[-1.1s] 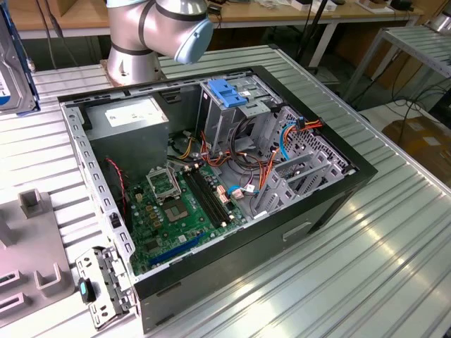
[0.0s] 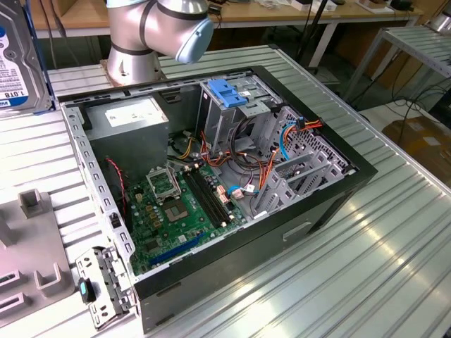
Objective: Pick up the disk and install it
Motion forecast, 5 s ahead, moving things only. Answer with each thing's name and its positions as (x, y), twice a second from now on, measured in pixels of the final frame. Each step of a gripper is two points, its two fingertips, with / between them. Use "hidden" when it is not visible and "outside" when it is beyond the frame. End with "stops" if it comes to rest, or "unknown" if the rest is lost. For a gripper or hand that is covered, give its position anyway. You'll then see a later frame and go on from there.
hard disk in blue caddy: (0, 63) (10, 64) (21, 64) (35, 62) (49, 61) (67, 59) (85, 57) (103, 56) (115, 55) (128, 54) (140, 54)
gripper: outside outside outside outside (9, 34)/(14, 48) (34, 32)/(39, 46) (54, 31)/(59, 44) (68, 30)/(75, 43) (86, 29)/(92, 42) (99, 28)/(106, 41) (111, 28)/(118, 40)

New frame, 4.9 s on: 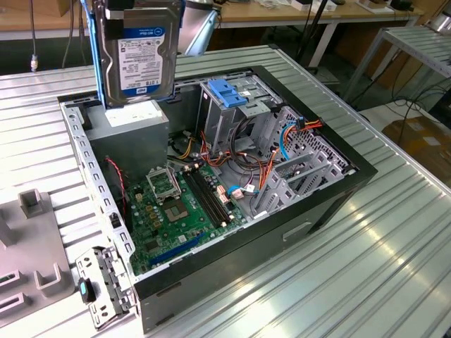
hard disk in blue caddy: (138, 54) (151, 53) (160, 52) (161, 52) (161, 53) (162, 54) (163, 55) (164, 56) (166, 58) (167, 59) (168, 61)
gripper: (109, 28)/(116, 40) (122, 27)/(129, 39) (133, 26)/(141, 38) (134, 26)/(142, 38) (134, 27)/(143, 39) (135, 28)/(143, 40) (136, 30)/(144, 41) (137, 31)/(145, 43) (138, 32)/(147, 44) (140, 34)/(148, 46) (141, 36)/(149, 48)

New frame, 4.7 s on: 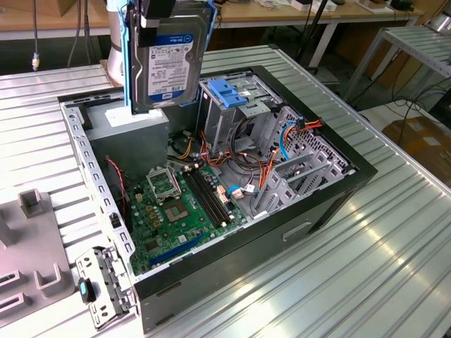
hard disk in blue caddy: (167, 60) (169, 62) (171, 63) (174, 63) (176, 63) (178, 65) (179, 67) (181, 69) (182, 70) (184, 73) (186, 75)
gripper: (140, 34)/(148, 47) (142, 37)/(150, 49) (143, 38)/(152, 50) (147, 38)/(156, 50) (149, 38)/(158, 50) (151, 40)/(160, 52) (152, 42)/(161, 54) (154, 44)/(163, 56) (155, 45)/(164, 58) (157, 48)/(167, 61) (159, 50)/(169, 63)

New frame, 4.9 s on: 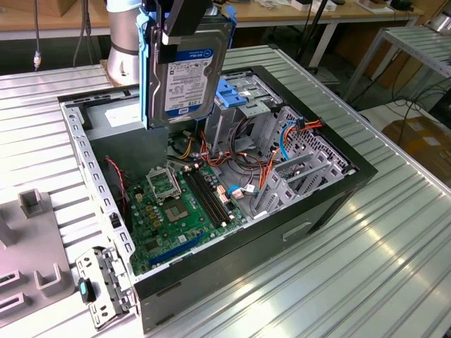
hard disk in blue caddy: (186, 75) (187, 76) (189, 78) (191, 81) (193, 83) (194, 84) (195, 85) (195, 86) (196, 87) (199, 90) (202, 94)
gripper: (159, 49)/(168, 63) (160, 51)/(170, 64) (162, 53)/(171, 66) (164, 55)/(173, 69) (165, 57)/(175, 71) (166, 59)/(177, 73) (167, 60)/(178, 74) (168, 61)/(178, 75) (168, 61)/(179, 76) (168, 61)/(179, 76) (174, 69)/(185, 84)

